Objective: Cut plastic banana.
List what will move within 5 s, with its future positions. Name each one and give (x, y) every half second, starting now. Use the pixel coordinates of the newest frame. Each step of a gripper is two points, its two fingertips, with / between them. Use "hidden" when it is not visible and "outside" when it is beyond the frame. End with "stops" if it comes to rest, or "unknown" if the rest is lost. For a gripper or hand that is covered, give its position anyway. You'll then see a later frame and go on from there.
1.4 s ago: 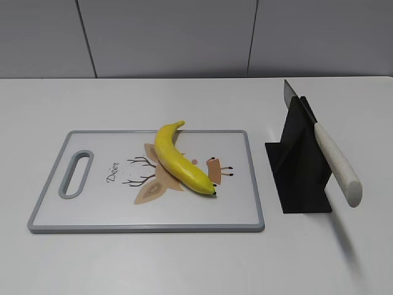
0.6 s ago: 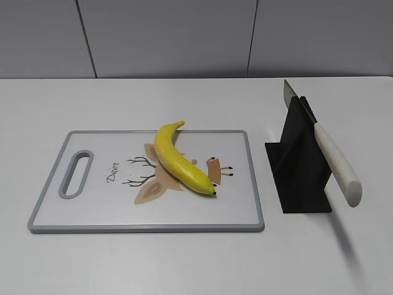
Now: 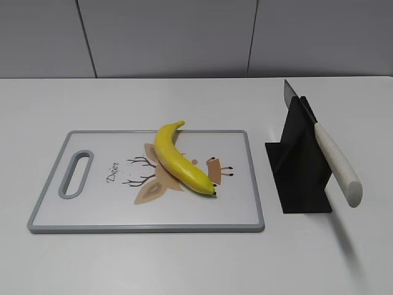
white-handled kitchen knife: (324, 141) (324, 141) (324, 141) (324, 141) (324, 141) (324, 141) (324, 141) (324, 141) (324, 141) (327, 138) (336, 125)
robot's right gripper: outside outside outside outside outside outside outside (342, 154)/(386, 146) (324, 188)/(364, 180) (327, 187)/(349, 183) (337, 175)/(352, 173)

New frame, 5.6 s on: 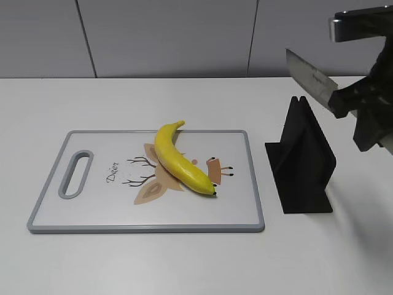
white-handled kitchen knife: (345, 103) (307, 79) (268, 80) (228, 80) (204, 84) (200, 91) (198, 102) (198, 115) (198, 128) (203, 143) (202, 142)
robot's left gripper: outside outside outside outside (40, 43)/(44, 78) (114, 76)/(108, 107) (120, 89)/(119, 95) (125, 111)/(125, 111) (135, 134)/(135, 134) (145, 152)/(145, 152) (146, 154)/(146, 154)
robot's right gripper: (363, 145)/(379, 143) (358, 124)/(369, 117) (331, 117)/(335, 107) (297, 108)/(298, 99) (270, 105)/(270, 96) (264, 111)/(263, 102) (257, 107)/(256, 98) (253, 119)/(252, 111) (256, 139)/(255, 131) (252, 160)/(251, 153) (252, 162)/(251, 154)

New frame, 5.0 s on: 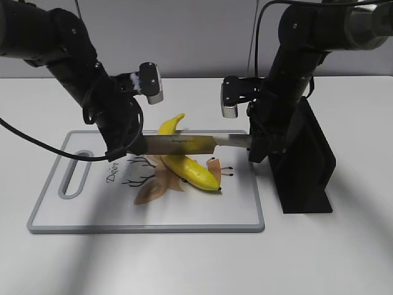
white-handled kitchen knife: (203, 143) (198, 130) (193, 117) (189, 105) (185, 91) (193, 68) (212, 46) (267, 35) (312, 50) (332, 77) (343, 94)
robot's left gripper: (146, 154)/(146, 154) (145, 156)/(145, 156) (136, 140)/(136, 140) (132, 116)/(132, 116) (134, 92)/(135, 120) (105, 27)/(121, 57) outside outside/(10, 18) outside outside outside
robot's right gripper: (252, 161)/(251, 154) (249, 151)/(249, 144) (245, 131)/(244, 124) (243, 110)/(243, 102) (236, 108)/(237, 101) (242, 94)/(244, 88) (252, 68)/(257, 63) (288, 66)/(297, 62) (327, 72)/(340, 70) (346, 111)/(361, 110) (349, 126)/(364, 126)

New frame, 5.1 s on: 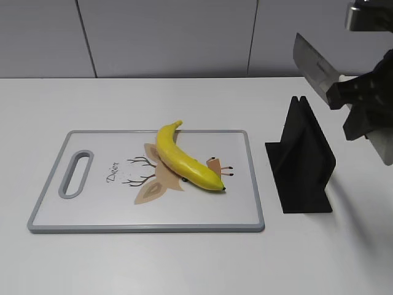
white-handled kitchen knife: (345, 96) (342, 101) (341, 104) (340, 128) (334, 143) (332, 143) (332, 144) (332, 144) (331, 145) (328, 146) (326, 146)
robot's right gripper: (352, 130)/(367, 129) (349, 137)/(364, 137) (348, 139)/(363, 139) (348, 164)/(363, 164) (339, 175)/(354, 176) (334, 177)/(348, 177) (318, 173)/(360, 175) (311, 159)/(357, 160) (334, 183)/(378, 183) (336, 189)/(351, 189) (327, 186)/(351, 187)

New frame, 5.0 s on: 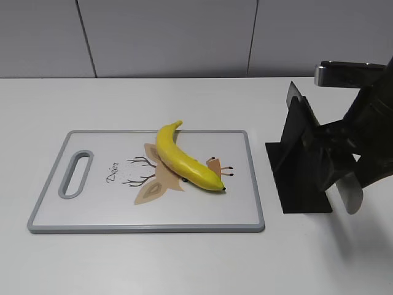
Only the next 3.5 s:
robot's right gripper: (324, 185)/(353, 187) (325, 185)/(375, 183) outside outside outside stops

